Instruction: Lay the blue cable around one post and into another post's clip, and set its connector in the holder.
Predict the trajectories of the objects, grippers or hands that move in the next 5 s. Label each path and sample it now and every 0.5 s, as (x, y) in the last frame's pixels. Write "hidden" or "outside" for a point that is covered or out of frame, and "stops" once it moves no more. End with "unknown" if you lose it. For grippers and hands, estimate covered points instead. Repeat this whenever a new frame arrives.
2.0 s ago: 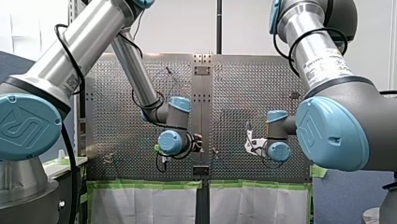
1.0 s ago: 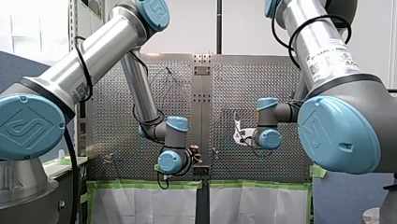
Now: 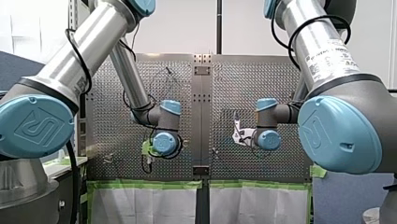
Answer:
robot's left gripper: (179, 143) (177, 122) (176, 96) (169, 83) (166, 57) (165, 27) (170, 27) (167, 36) (166, 42) (157, 50) (150, 54)
robot's right gripper: (251, 135) (252, 135) (253, 135) (255, 136) (256, 136) (257, 137) stops

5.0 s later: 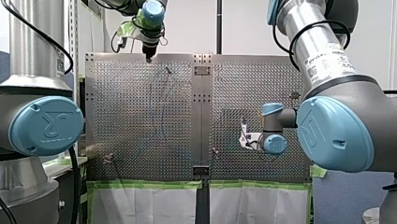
robot's left gripper: (150, 54) (146, 55) (137, 54) (136, 54) (137, 55) (137, 55) (137, 55) (143, 60) (157, 75) (169, 100) (167, 126)

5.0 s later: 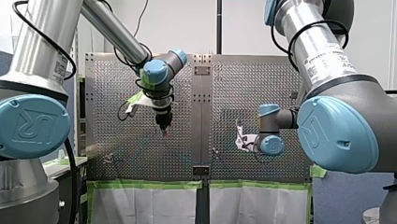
robot's left gripper: (167, 126) (159, 147) (158, 158) (169, 162) (181, 157) (185, 158) (190, 163) (197, 158) (204, 155) (207, 147) (211, 146)
robot's right gripper: (254, 140) (251, 139) (247, 138) (245, 138) (244, 136) (242, 136) (240, 135) (240, 134) (239, 134) stops

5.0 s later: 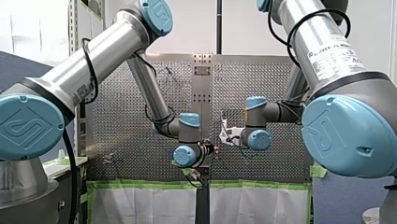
robot's left gripper: (211, 146) (206, 148) (207, 147) (209, 151) (211, 160) (209, 164) (204, 163) (199, 160) (201, 158) (202, 157) (204, 155)
robot's right gripper: (236, 133) (238, 134) (247, 141) (254, 149) (255, 153) (256, 154) (261, 153) (264, 152) (267, 152) (268, 152) (271, 150)

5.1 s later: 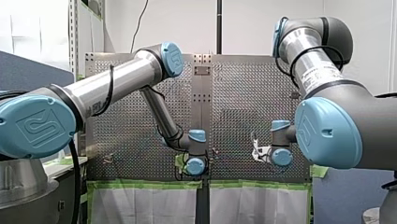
robot's left gripper: (205, 154) (203, 152) (203, 153) (203, 155) (201, 155) (205, 160) (206, 151) (209, 147) (218, 146) stops

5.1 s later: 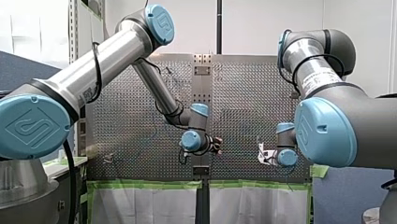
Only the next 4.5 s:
robot's left gripper: (219, 147) (219, 147) (220, 148) (208, 134) (187, 119) (169, 102) (163, 85) (159, 66) (162, 69) (160, 83)

